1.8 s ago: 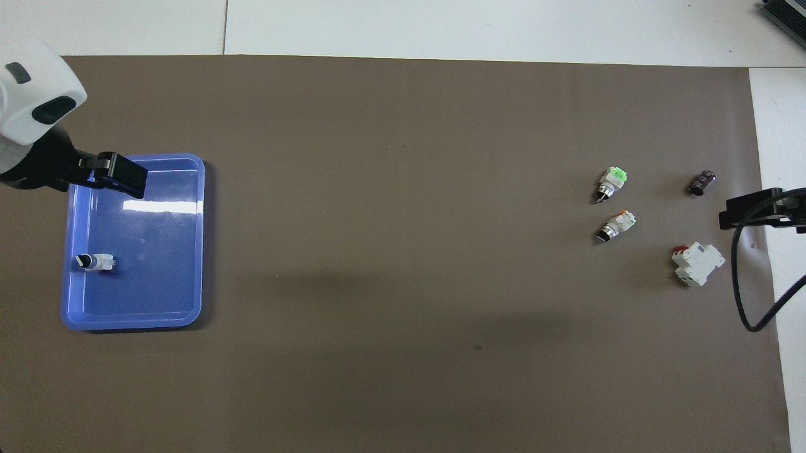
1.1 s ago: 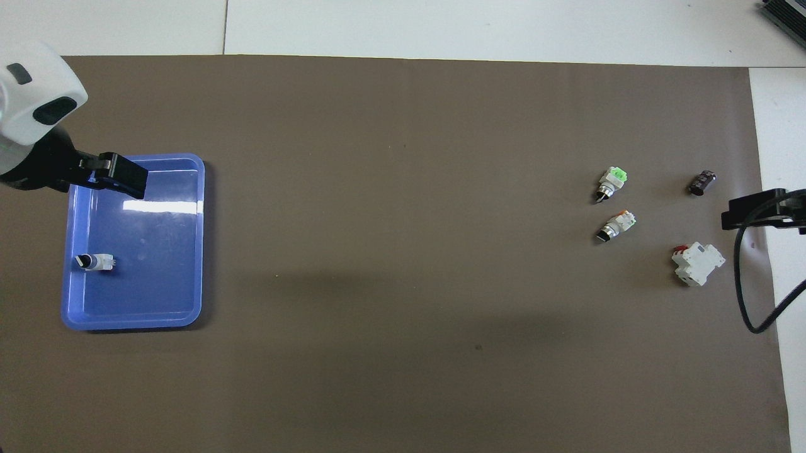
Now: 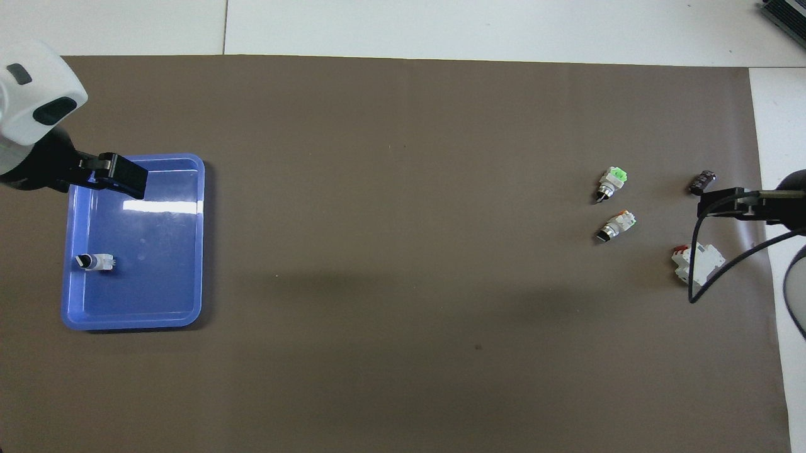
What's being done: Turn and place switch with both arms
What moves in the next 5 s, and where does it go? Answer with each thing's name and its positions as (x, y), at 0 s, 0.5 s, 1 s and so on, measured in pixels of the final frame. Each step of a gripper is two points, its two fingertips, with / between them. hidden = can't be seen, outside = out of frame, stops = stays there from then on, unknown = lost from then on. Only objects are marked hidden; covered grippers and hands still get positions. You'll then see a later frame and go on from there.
white rotary switch with black knob and orange base: (616, 226) (616, 226) (616, 226) (616, 226) (618, 230) (618, 227) (561, 194) (455, 165) (332, 184) (286, 195) (287, 193)
robot's right gripper: (766, 216)/(701, 210) (699, 228)/(648, 213) (659, 228)/(618, 208) (646, 235)/(610, 215) (635, 232)/(607, 216) (620, 228)/(608, 220) (603, 195)/(591, 182) (448, 182)/(443, 162) (309, 198)/(309, 174) (290, 209)/(290, 186) (291, 206)/(290, 183)

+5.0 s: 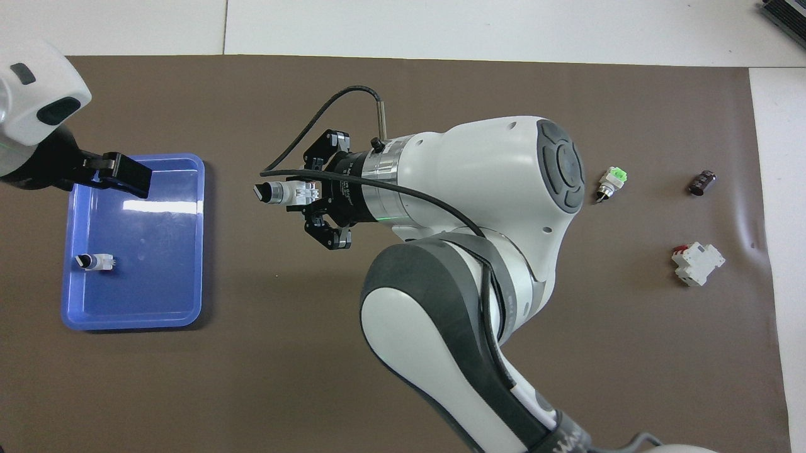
robot's left gripper: (141, 189)/(69, 182) (177, 183)/(118, 188) (207, 167)/(167, 189) (238, 163)/(217, 190) (239, 161)/(226, 181) (245, 173)/(235, 188) (258, 183)/(247, 196) (260, 196)/(254, 203) stops

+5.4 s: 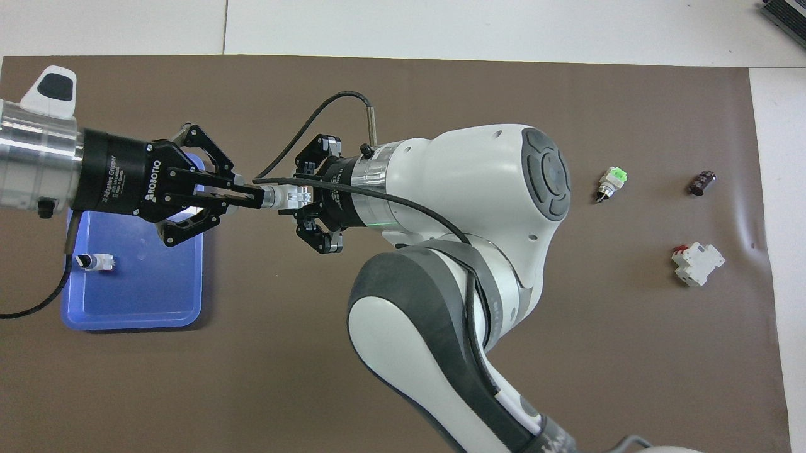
white rotary switch with black knob and orange base: (280, 196) (280, 188) (277, 190) (275, 191) (274, 192) (273, 195) (271, 198) (271, 198) (264, 196) (241, 191) (205, 190)
robot's left gripper: (258, 192)/(256, 200) (257, 180)/(257, 188) (252, 183)/(254, 190) (250, 182)/(253, 188) (249, 182)/(252, 187) (246, 186)/(250, 190) (243, 189)/(248, 192) (243, 190)/(248, 193) (243, 189)/(248, 192) (207, 180)/(212, 182) (194, 183)/(199, 187)
robot's right gripper: (283, 210)/(283, 186) (283, 202)/(283, 178) (279, 205)/(279, 182) (279, 205)/(279, 182) (279, 205)/(278, 182) (277, 208)/(276, 185) (275, 211)/(274, 188) (275, 211)/(274, 188) (275, 211)/(274, 188) (291, 222)/(288, 162) (364, 206)/(349, 142)

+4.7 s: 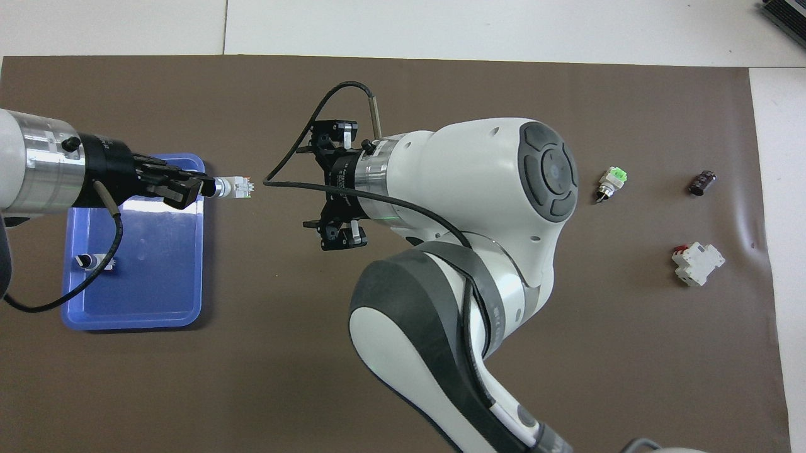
white rotary switch with black knob and orange base: (228, 187) (186, 192) (147, 192) (135, 195) (138, 207) (145, 218) (153, 215) (151, 203) (143, 204) (135, 223) (132, 239)
robot's left gripper: (203, 180)/(208, 183) (169, 186)/(174, 190) (119, 183)/(121, 190) (119, 189)/(119, 195) (122, 199)/(120, 204) (130, 216)/(126, 220) (141, 210)/(137, 214) (137, 198)/(132, 201) (127, 198)/(121, 200) (115, 215)/(109, 216) (118, 245)/(112, 244)
robot's right gripper: (307, 220)/(301, 153) (435, 190)/(414, 129) (585, 167)/(546, 123) (698, 175)/(640, 148) (766, 203)/(695, 186) (781, 225)/(711, 218) (773, 234)/(703, 222) stops

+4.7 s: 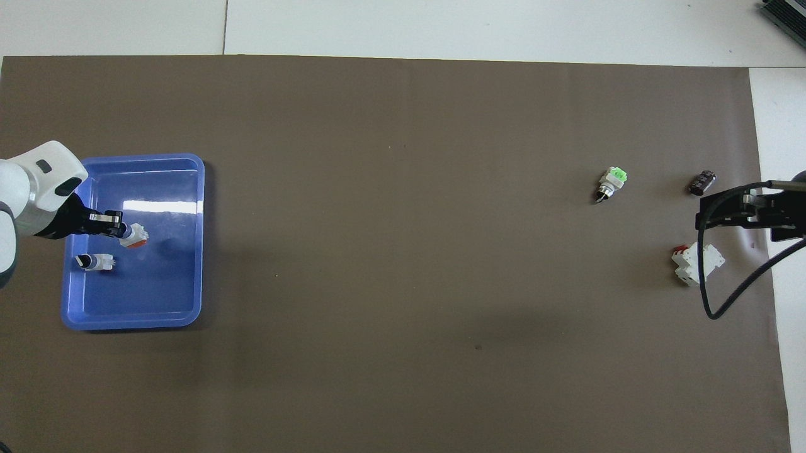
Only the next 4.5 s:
white rotary switch with black knob and orange base: (131, 234) (132, 243) (133, 252) stops
robot's left gripper: (116, 229)/(110, 229) (114, 251)/(109, 250) (115, 251)/(107, 250) (121, 228)/(89, 221) (124, 204)/(83, 193) (133, 211)/(86, 197) (140, 208)/(93, 195) (139, 204)/(93, 192) (120, 193)/(73, 185) (115, 178)/(49, 169)

